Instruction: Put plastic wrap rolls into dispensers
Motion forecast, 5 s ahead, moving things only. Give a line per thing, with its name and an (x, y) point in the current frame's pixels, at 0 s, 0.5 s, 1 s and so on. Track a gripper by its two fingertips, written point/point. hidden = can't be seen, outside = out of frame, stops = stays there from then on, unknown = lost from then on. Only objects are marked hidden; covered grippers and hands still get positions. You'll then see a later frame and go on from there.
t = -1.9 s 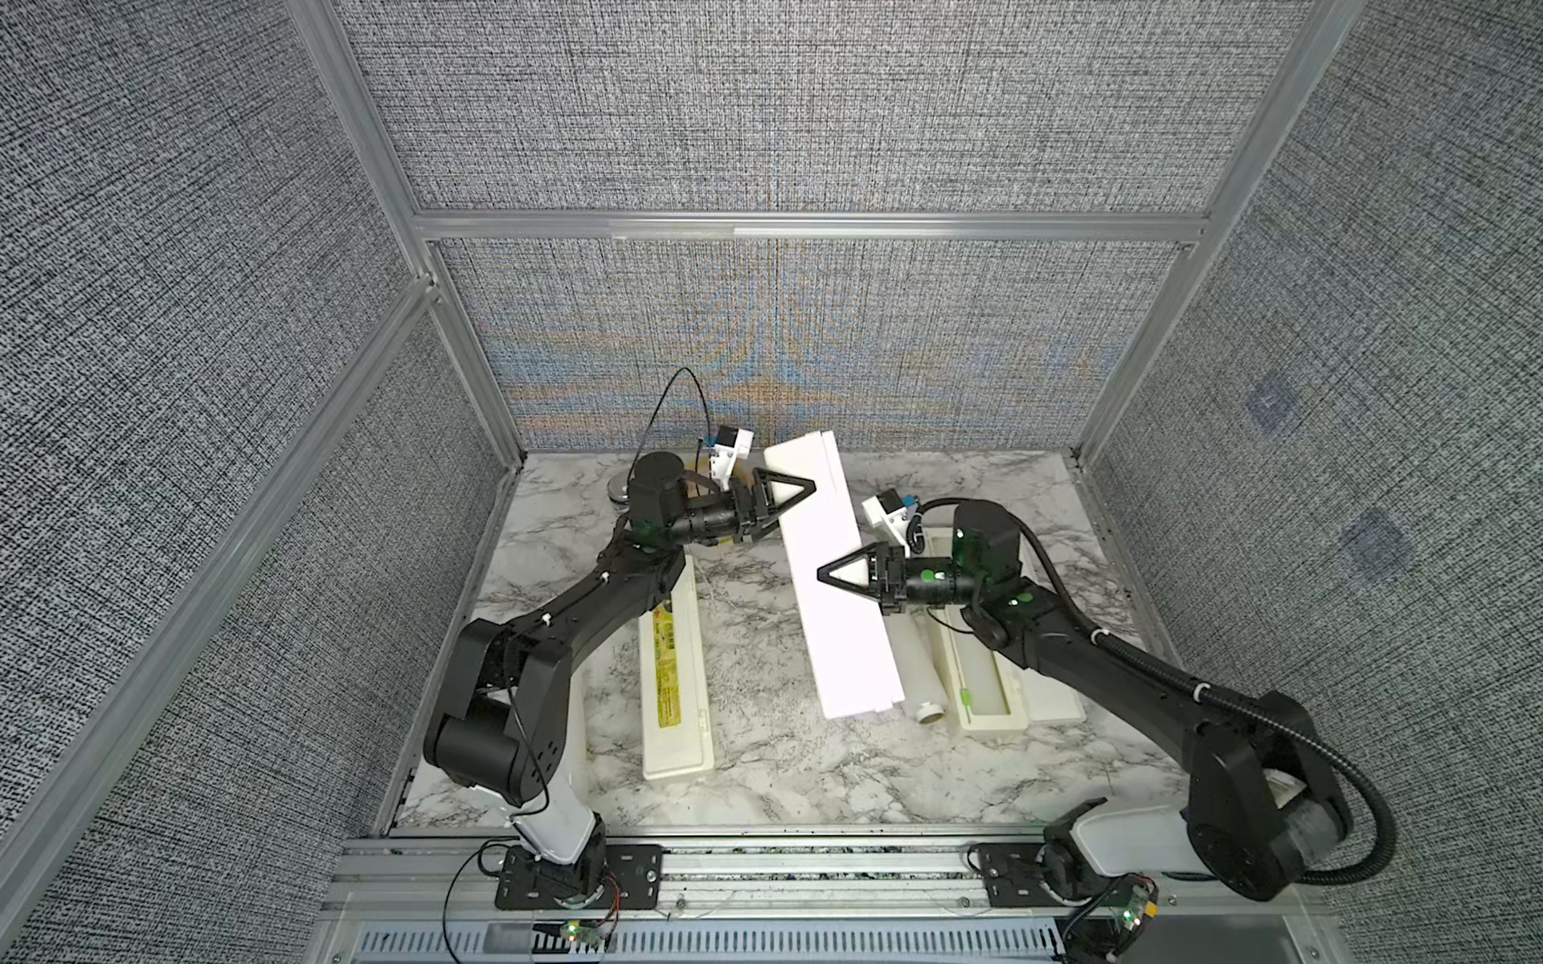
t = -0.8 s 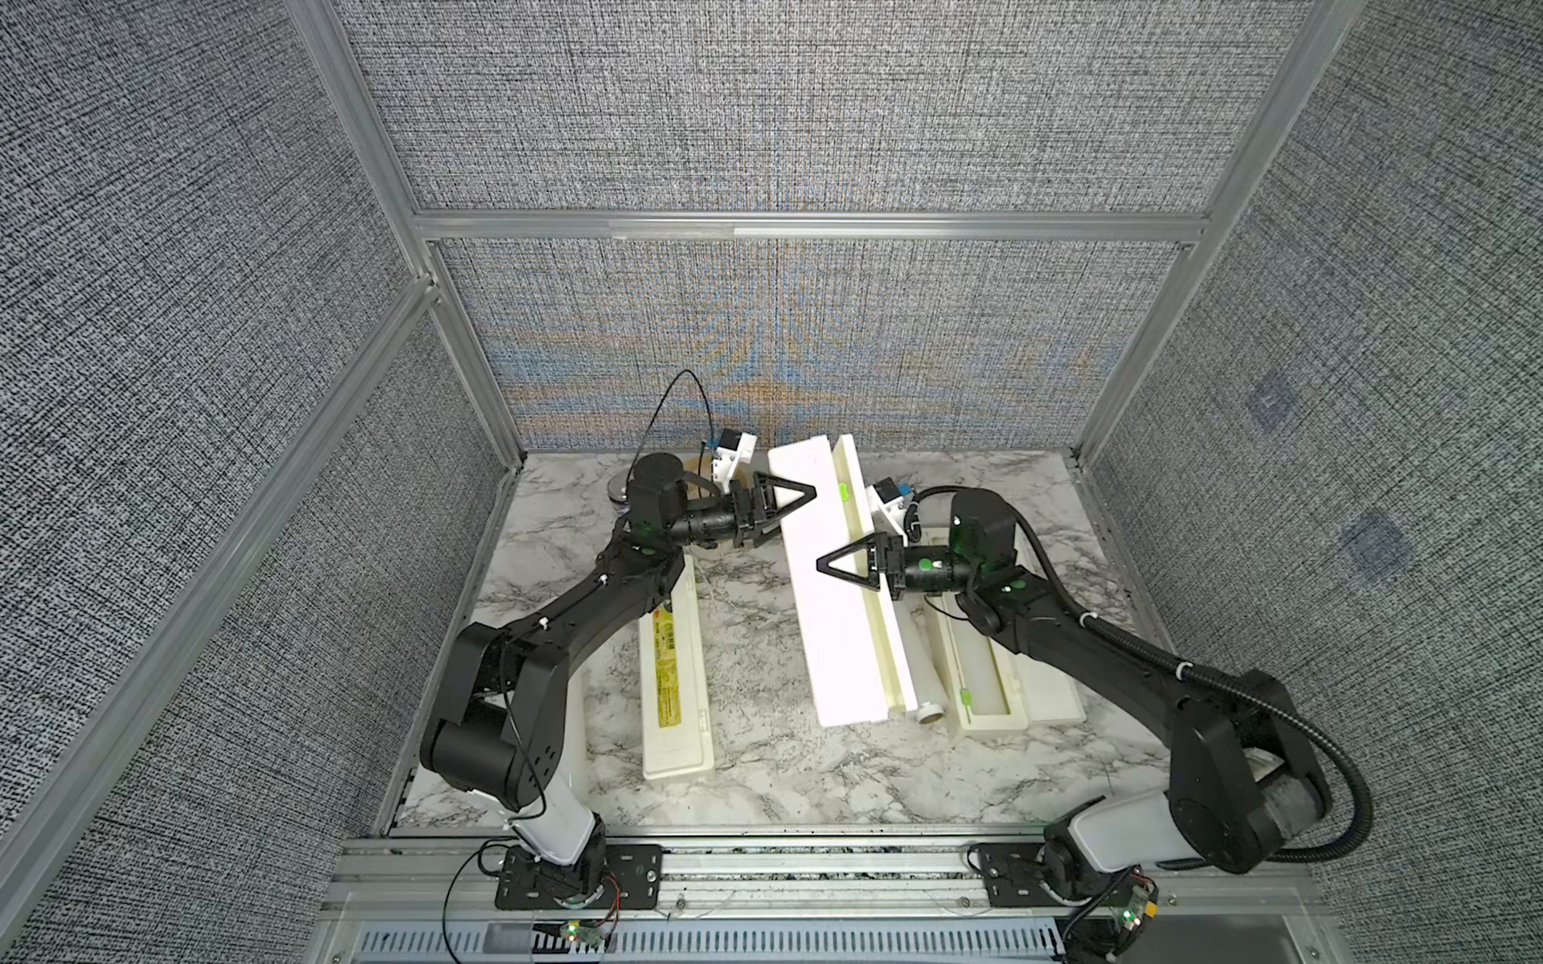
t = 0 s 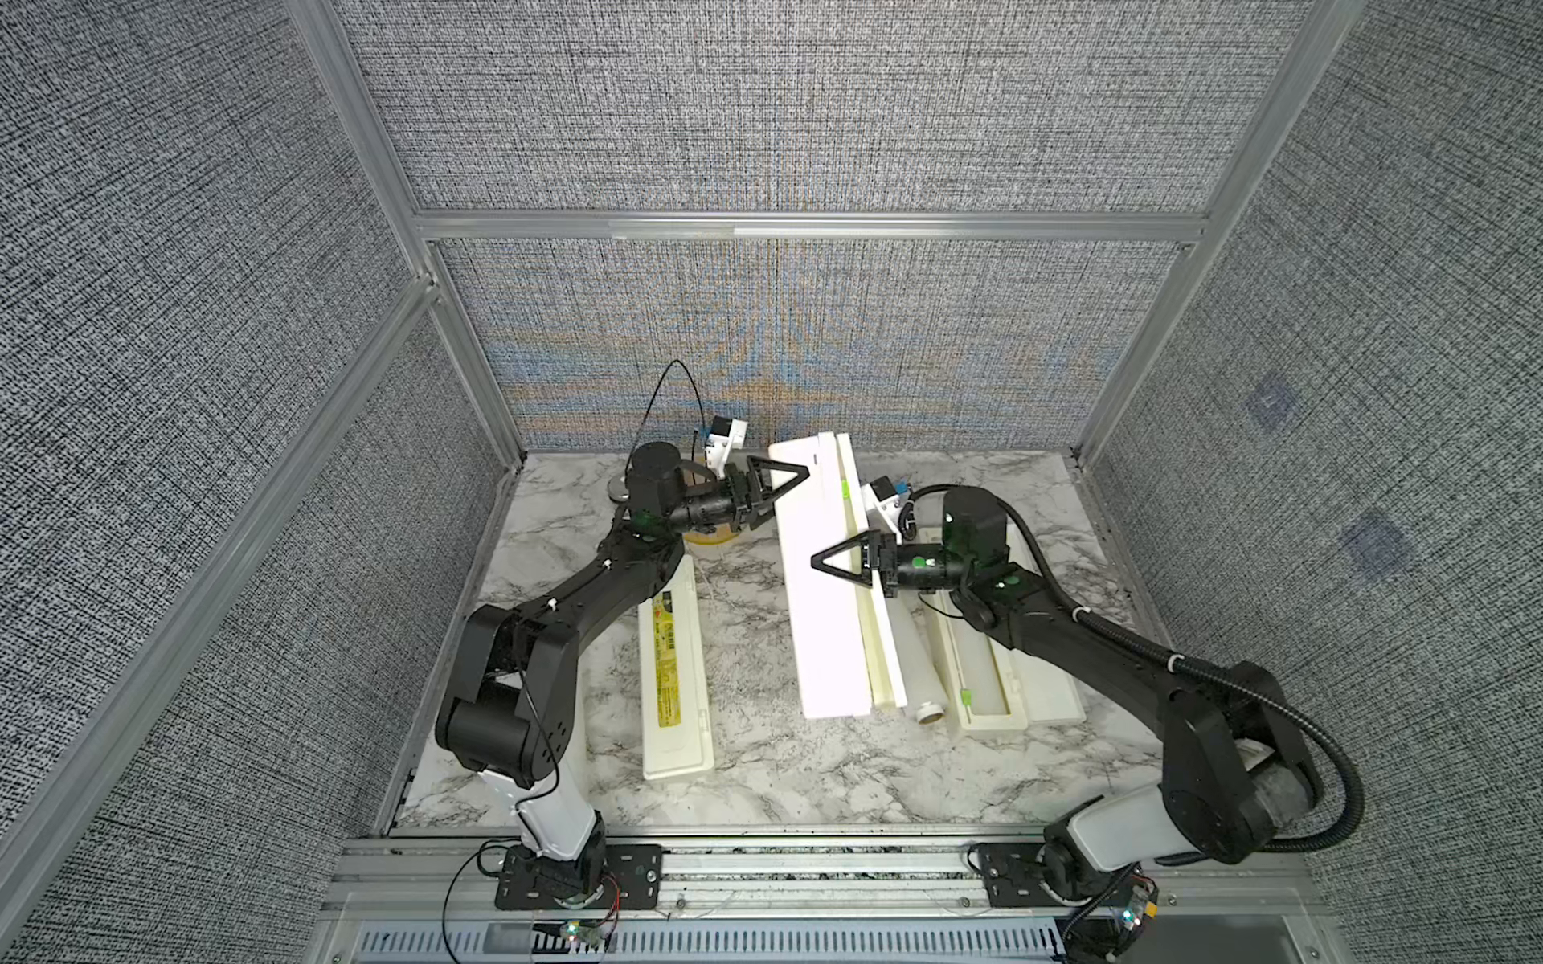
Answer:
white dispenser base: (822, 578) (825, 578) (827, 586) (829, 600) (833, 604) (834, 607) (834, 611) (836, 612) (833, 609) (827, 605) (821, 601)
white dispenser lid with yellow label: (863, 571) (871, 570) (875, 578) (872, 594) (865, 598) (858, 602) (858, 606) (862, 609) (873, 616) (887, 627) (901, 637)
robot's left gripper: (798, 493)/(807, 474) (798, 497)/(804, 476) (800, 504)/(808, 486) (803, 517)/(813, 498) (801, 524)/(814, 504) (798, 532)/(812, 511) (797, 532)/(813, 511) (796, 537)/(812, 514) (796, 539)/(812, 515) (804, 537)/(817, 513) (793, 527)/(801, 503)
robot's right gripper: (811, 564)/(817, 575) (823, 558)/(822, 572) (821, 539)/(834, 551) (819, 543)/(847, 551) (817, 546)/(857, 550) (820, 549)/(855, 553) (810, 547)/(851, 550) (824, 553)/(852, 556) (835, 558)/(854, 561) (852, 558)/(870, 560) (890, 582)/(911, 586)

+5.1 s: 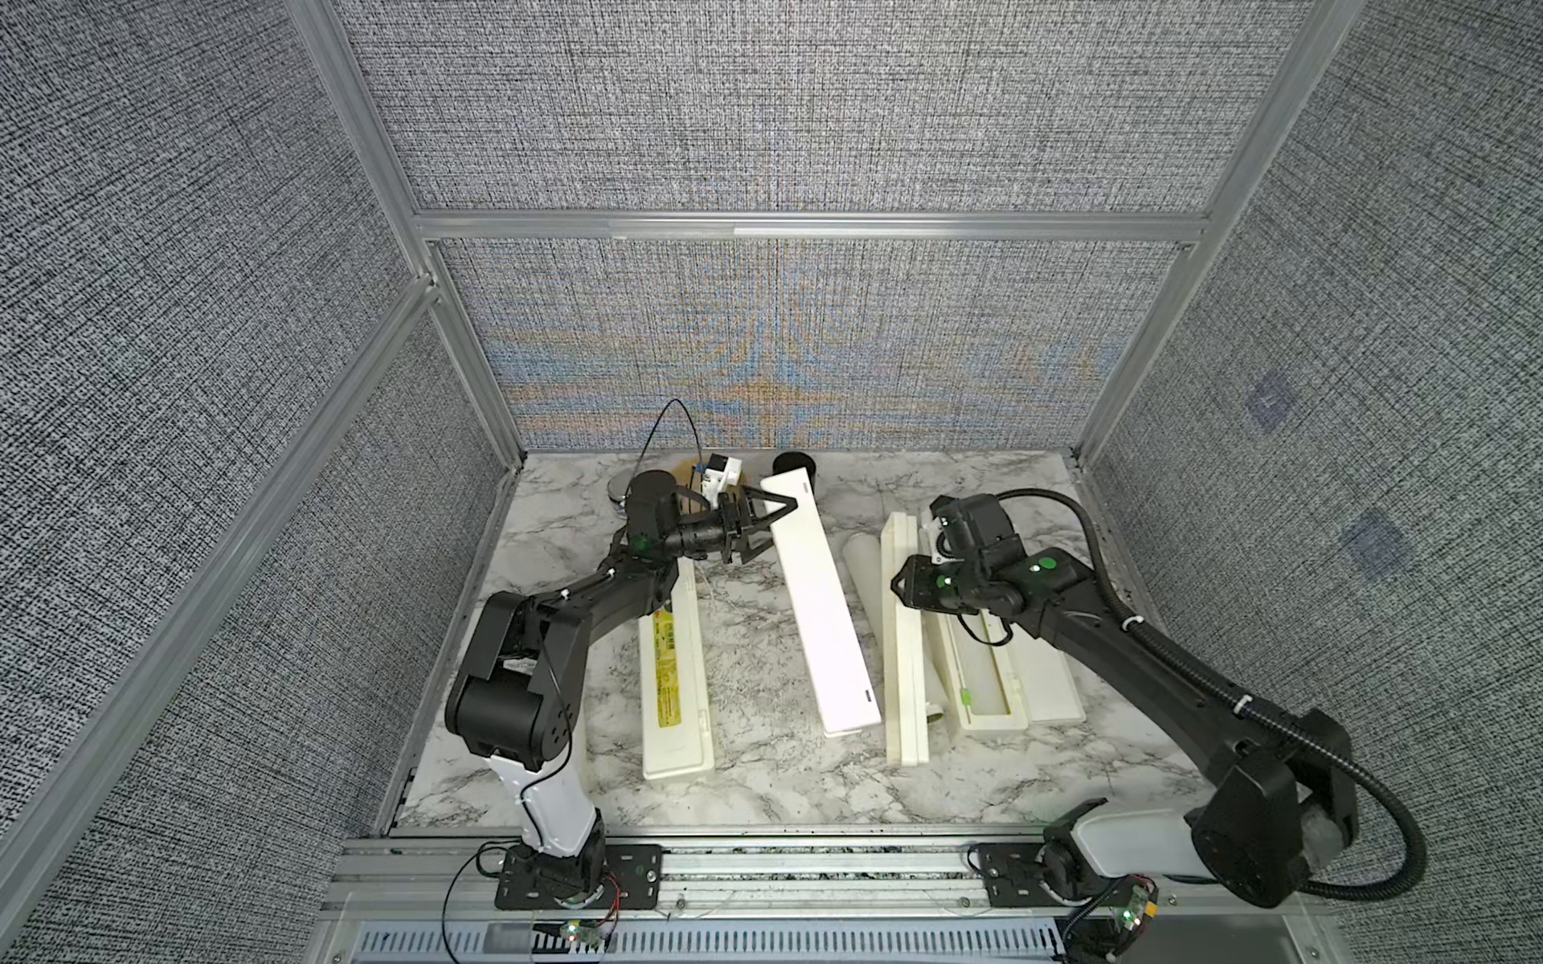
white dispenser base: (820, 600) (782, 592) (749, 594) (745, 599) (748, 604) (771, 609) (816, 610) (832, 610) (827, 626) (776, 658) (780, 653)
white dispenser lid with yellow label: (904, 639) (887, 656) (850, 680) (838, 688) stops
robot's left gripper: (787, 530)/(795, 505) (747, 520)/(757, 496) (704, 523)/(715, 497) (698, 532)/(710, 506) (699, 535)/(710, 509) (730, 538)/(744, 513) (791, 536)/(804, 513) (802, 528)/(814, 507) (748, 521)/(775, 499) (681, 545)/(721, 524) (665, 563)/(707, 542)
robot's right gripper: (892, 584)/(913, 588) (866, 607)/(888, 607) (810, 635)/(843, 631) (783, 640)/(830, 634) (783, 636)/(836, 632) (840, 579)/(881, 583) (810, 584)/(820, 589) (811, 580)/(811, 581) (792, 602)/(793, 602) (737, 634)/(738, 634) (748, 635)/(755, 635)

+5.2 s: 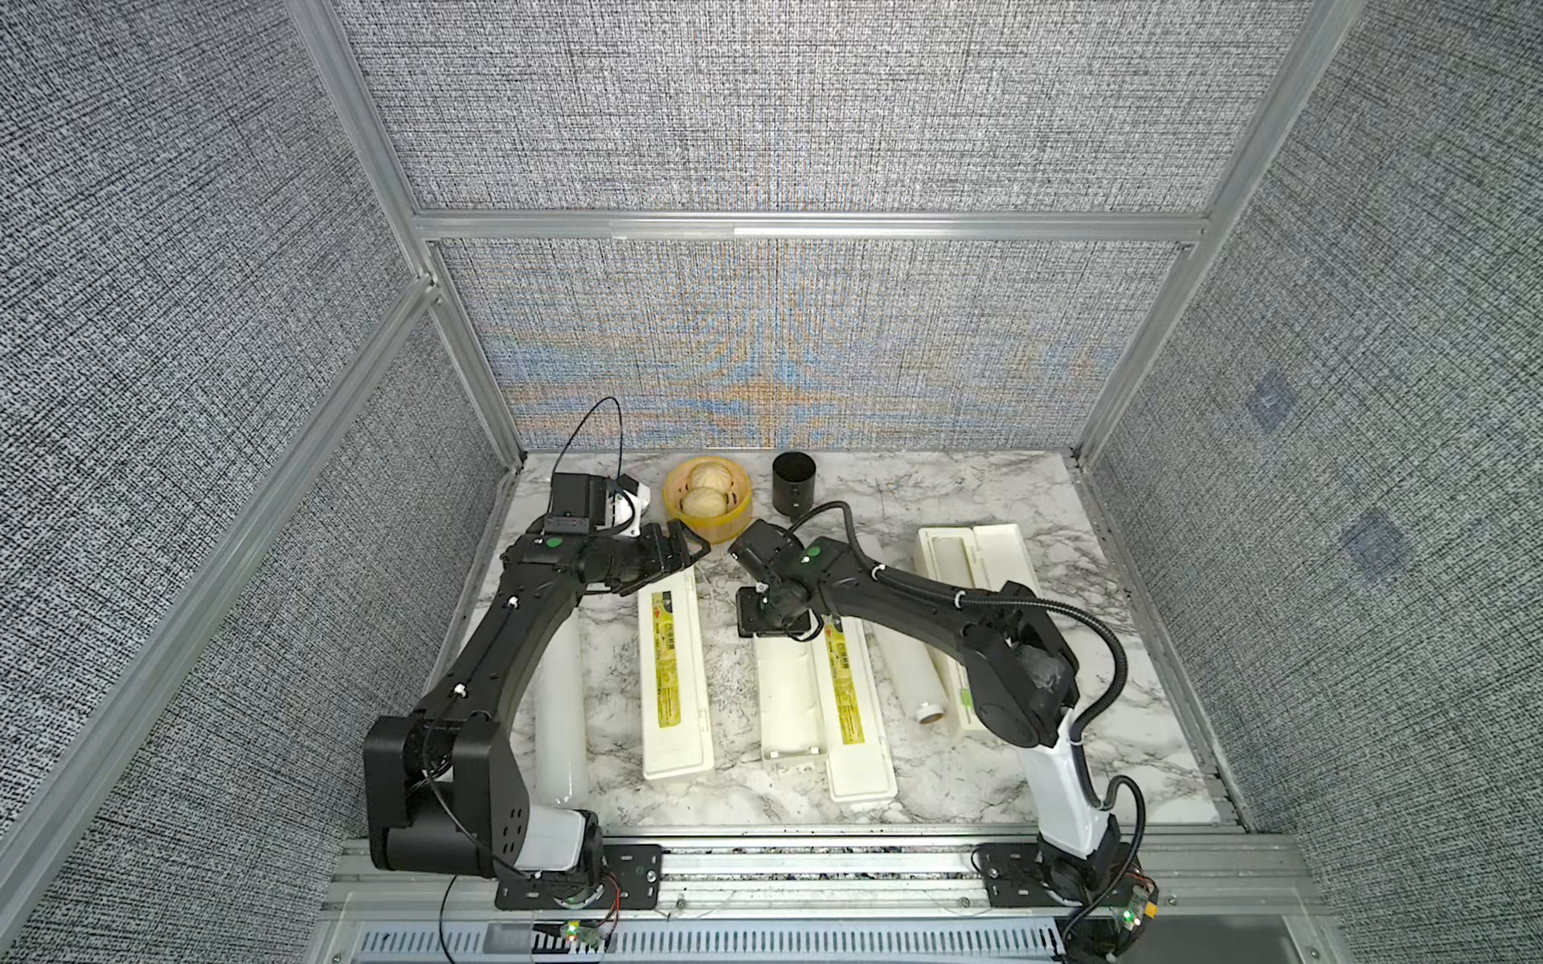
plastic wrap roll: (562, 692) (562, 692) (562, 692) (562, 692) (562, 684) (562, 670) (566, 663) (572, 659) (574, 644) (662, 630) (771, 617)
robot's left gripper: (665, 567)/(707, 547) (647, 586)/(694, 567) (554, 657)/(620, 635) (521, 660)/(587, 643) (531, 669)/(584, 662) (543, 656)/(583, 649) (547, 625)/(594, 613) (555, 666)/(598, 654) (555, 652)/(596, 640) (620, 610)/(661, 596) (753, 603)/(791, 589)
robot's right gripper: (739, 627)/(769, 627) (775, 607)/(819, 602) (813, 615)/(856, 613) (818, 610)/(858, 610) (823, 606)/(862, 609) (823, 598)/(861, 604) (820, 601)/(857, 607) (819, 602)/(857, 609) (823, 603)/(861, 609) (825, 600)/(864, 607) (839, 612)/(879, 617)

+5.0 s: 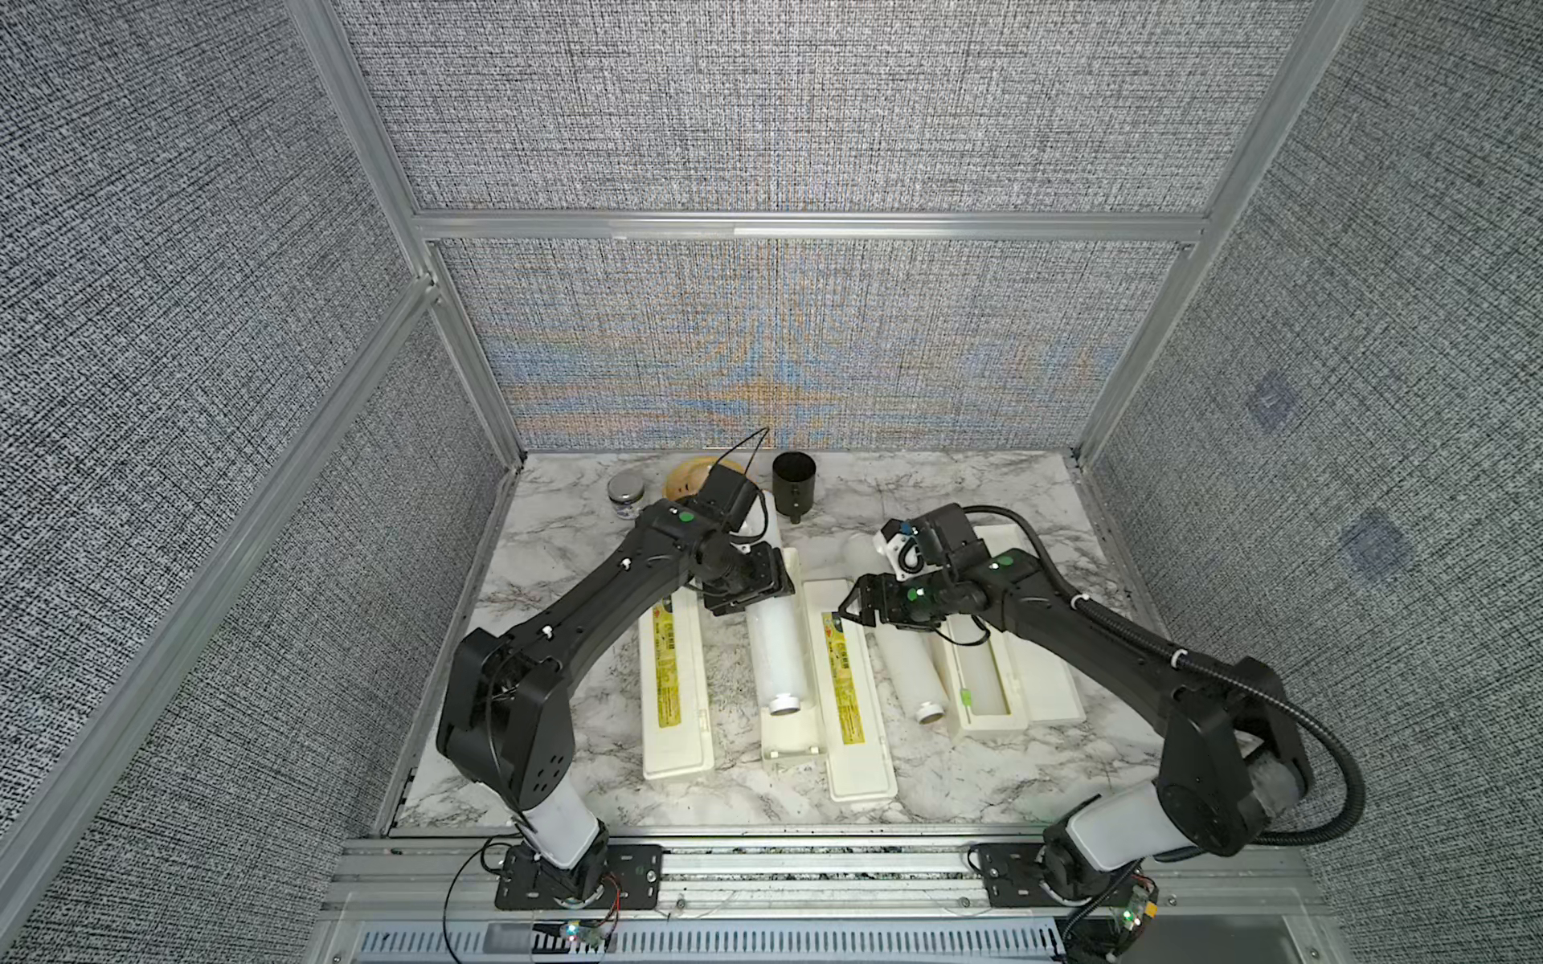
white dispenser lid with yellow label: (846, 689) (846, 689) (846, 689) (846, 689) (846, 689) (846, 689) (849, 682) (853, 673) (840, 658) (806, 643) (781, 644)
plastic wrap roll: (771, 617) (775, 631) (778, 646) (781, 660) (781, 660) (781, 660) (779, 660) (776, 659) (768, 658) stops
robot's left gripper: (752, 603)/(791, 589) (765, 631)/(805, 624) (763, 653)/(803, 646) (757, 661)/(802, 651) (760, 623)/(808, 616) (711, 631)/(759, 621) (716, 625)/(762, 616) (716, 623)/(761, 613) (719, 618)/(761, 604) (702, 616)/(739, 594) (695, 616)/(731, 590)
robot's right gripper: (839, 612)/(879, 617) (854, 627)/(894, 632) (856, 635)/(896, 640) (857, 631)/(897, 636) (843, 638)/(894, 639) (825, 675)/(885, 669) (816, 686)/(876, 682) (816, 684)/(872, 682) (810, 646)/(867, 646) (765, 635)/(820, 632) (740, 638)/(794, 629)

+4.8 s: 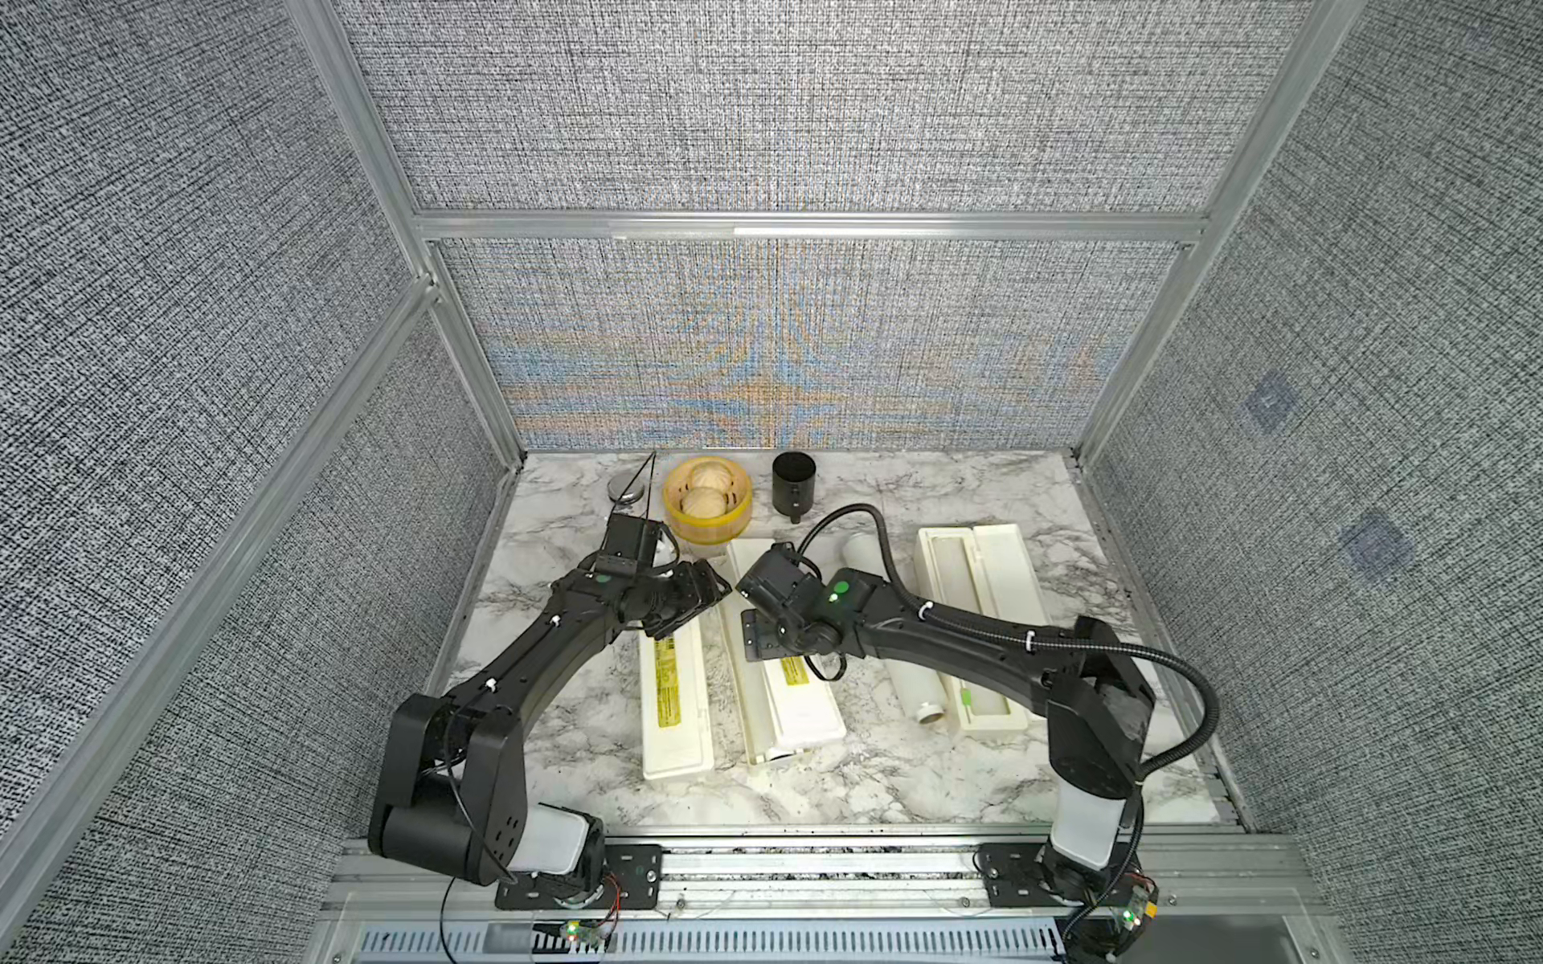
white dispenser base: (757, 656) (765, 656) (767, 659) (771, 660) (777, 658) (783, 658) (786, 658) (802, 659) (823, 660) stops
white dispenser lid with yellow label: (788, 641) (770, 649) (767, 656) (771, 658) (777, 656) (783, 656) (786, 656) (802, 657) (823, 658) stops
robot's left gripper: (692, 614)/(729, 589) (703, 620)/(737, 593) (721, 625)/(753, 600) (734, 641)/(767, 617) (757, 641)/(788, 618) (768, 620)/(798, 599) (753, 650)/(789, 627) (765, 672)/(797, 647) (801, 675)/(830, 646) (782, 650)/(815, 625) (776, 649)/(808, 625)
robot's right gripper: (752, 635)/(806, 627) (728, 653)/(787, 642) (741, 645)/(802, 636) (745, 662)/(797, 659) (760, 646)/(798, 652) (772, 628)/(810, 637) (781, 646)/(825, 655) (791, 655)/(836, 664) (818, 657)/(872, 661) (808, 680)/(869, 672) (803, 684)/(864, 674)

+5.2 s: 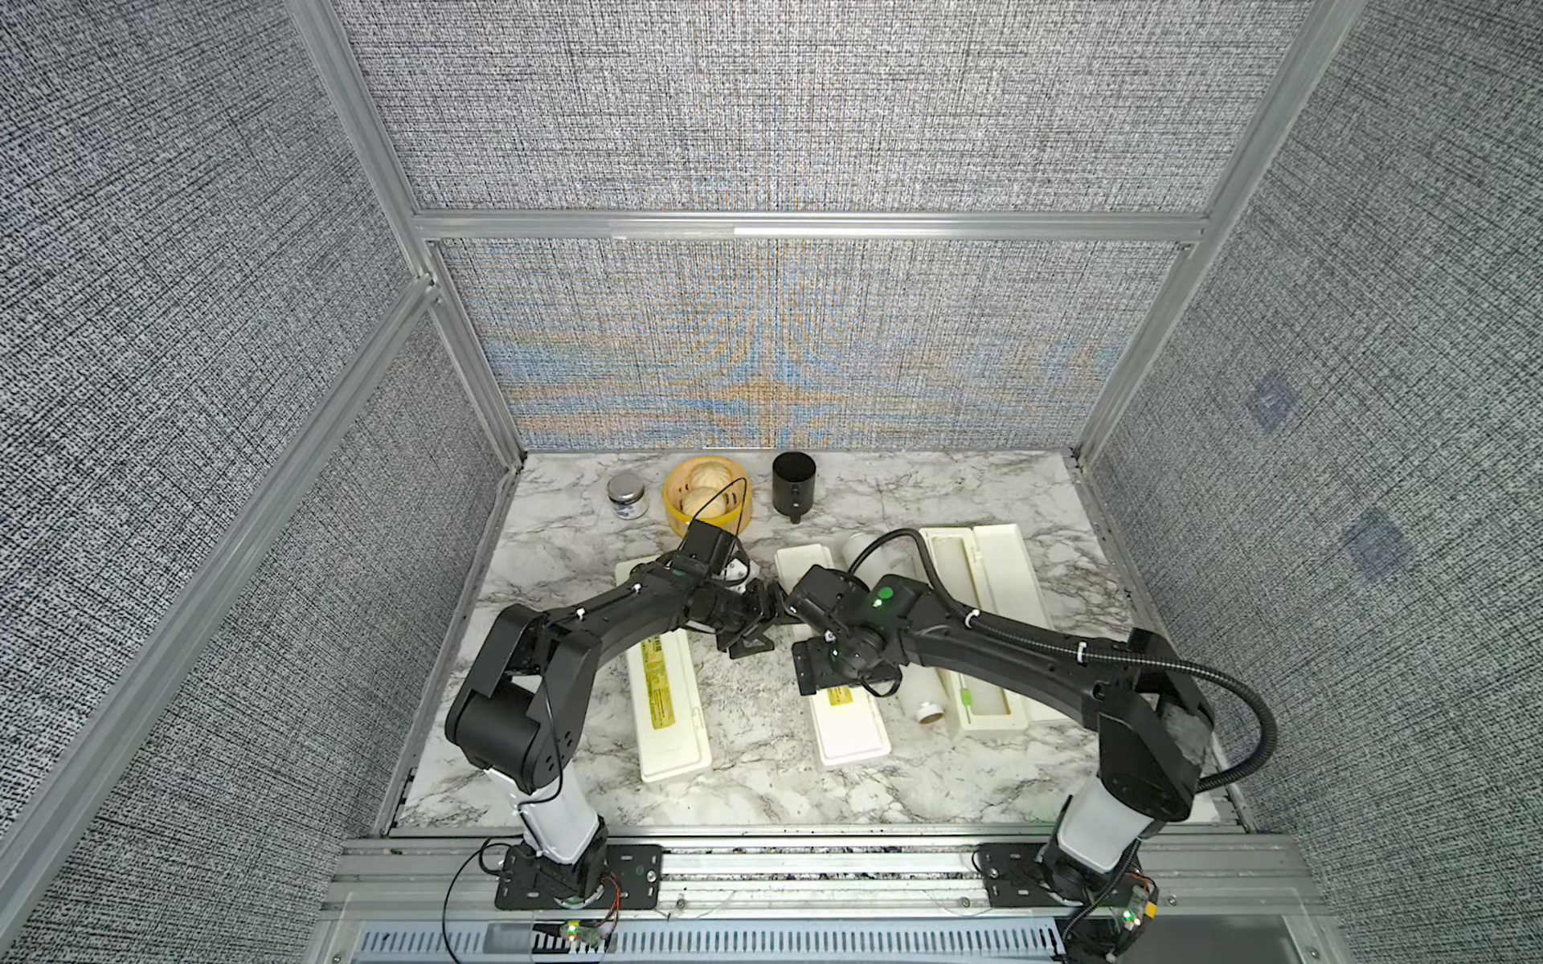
robot's left gripper: (775, 645)/(806, 620) (777, 639)/(806, 614) (783, 642)/(812, 615) (787, 659)/(817, 633) (797, 663)/(823, 639) stops
robot's right gripper: (804, 679)/(862, 669) (808, 672)/(864, 663) (805, 672)/(859, 666) (803, 674)/(858, 668) (796, 678)/(856, 673) (794, 687)/(853, 684) (794, 690)/(856, 685) (794, 691)/(856, 687) (801, 691)/(864, 687) (806, 694)/(866, 694) (815, 701)/(865, 709)

